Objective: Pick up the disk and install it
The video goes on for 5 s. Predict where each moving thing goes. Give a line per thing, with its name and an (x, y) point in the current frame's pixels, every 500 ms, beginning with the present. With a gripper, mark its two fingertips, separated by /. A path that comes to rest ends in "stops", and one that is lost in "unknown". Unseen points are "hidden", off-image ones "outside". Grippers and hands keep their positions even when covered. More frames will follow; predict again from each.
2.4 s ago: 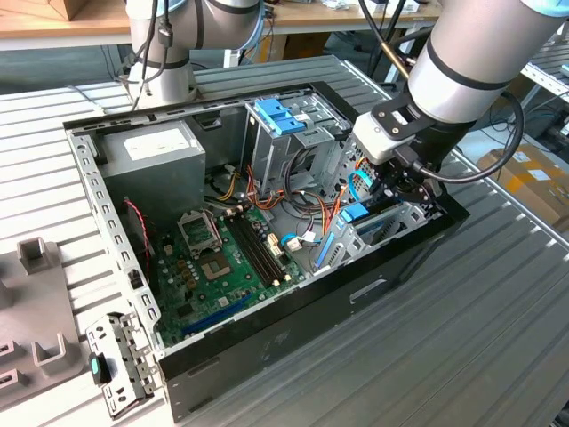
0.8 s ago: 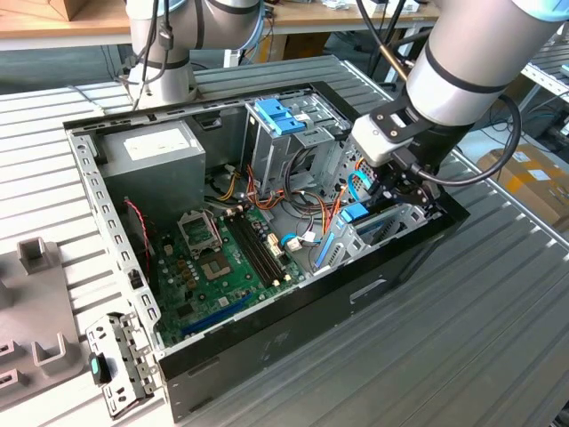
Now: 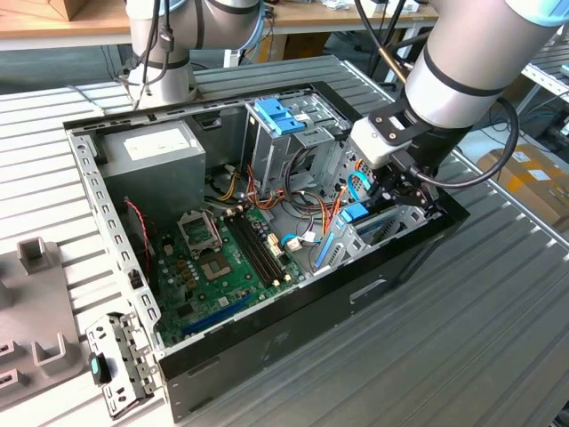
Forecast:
gripper: (377, 193)/(380, 196) (377, 195)/(380, 198) (377, 195)/(380, 198) (377, 194)/(380, 199) (374, 191)/(382, 202) (375, 189)/(384, 200) (379, 184)/(387, 195) (379, 183)/(388, 194) (368, 189)/(377, 200) stops

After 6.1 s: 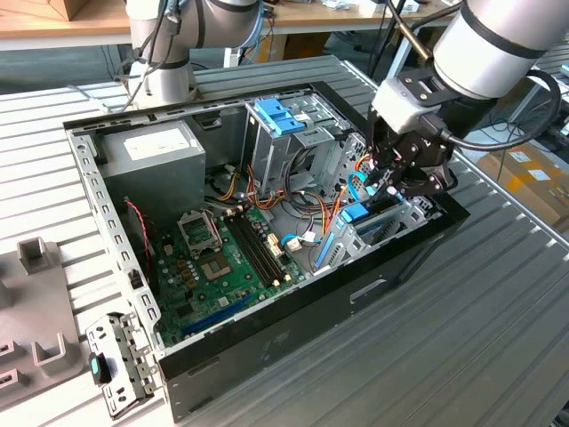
gripper: (373, 183)/(382, 195) (375, 182)/(384, 193) (372, 180)/(381, 191) (375, 181)/(384, 192) (379, 177)/(388, 187) stops

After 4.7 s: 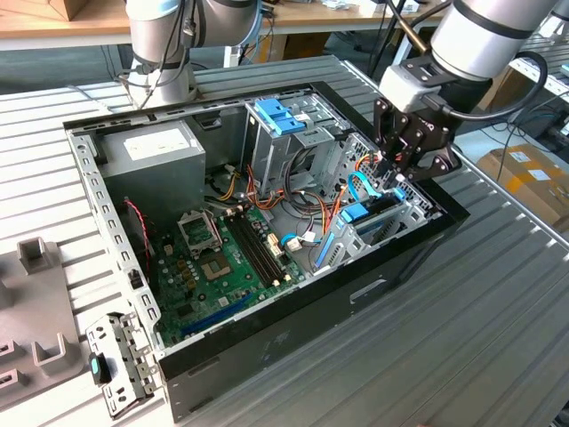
gripper: (382, 174)/(391, 184) (382, 174)/(390, 184) (381, 173)/(390, 183) (381, 172)/(390, 182) (381, 171)/(390, 181) (382, 170)/(391, 180) (383, 168)/(392, 178) (384, 168)/(393, 177) (386, 166)/(395, 176) (390, 164)/(399, 174) (390, 164)/(400, 173)

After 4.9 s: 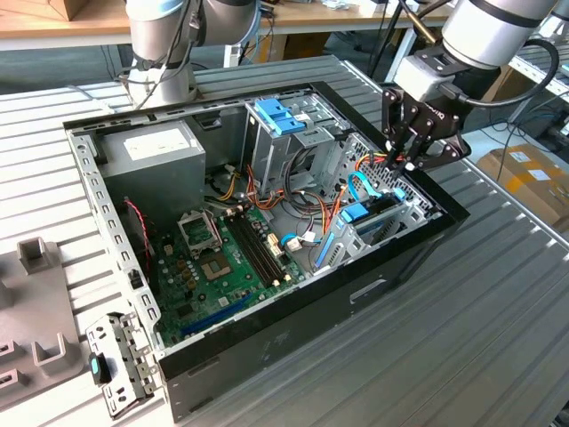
gripper: (390, 164)/(400, 173) (390, 164)/(400, 173) (390, 164)/(401, 172) (391, 163)/(403, 171) (394, 163)/(405, 170) (396, 162)/(408, 169) (398, 161)/(410, 168) (399, 161)/(412, 167) stops

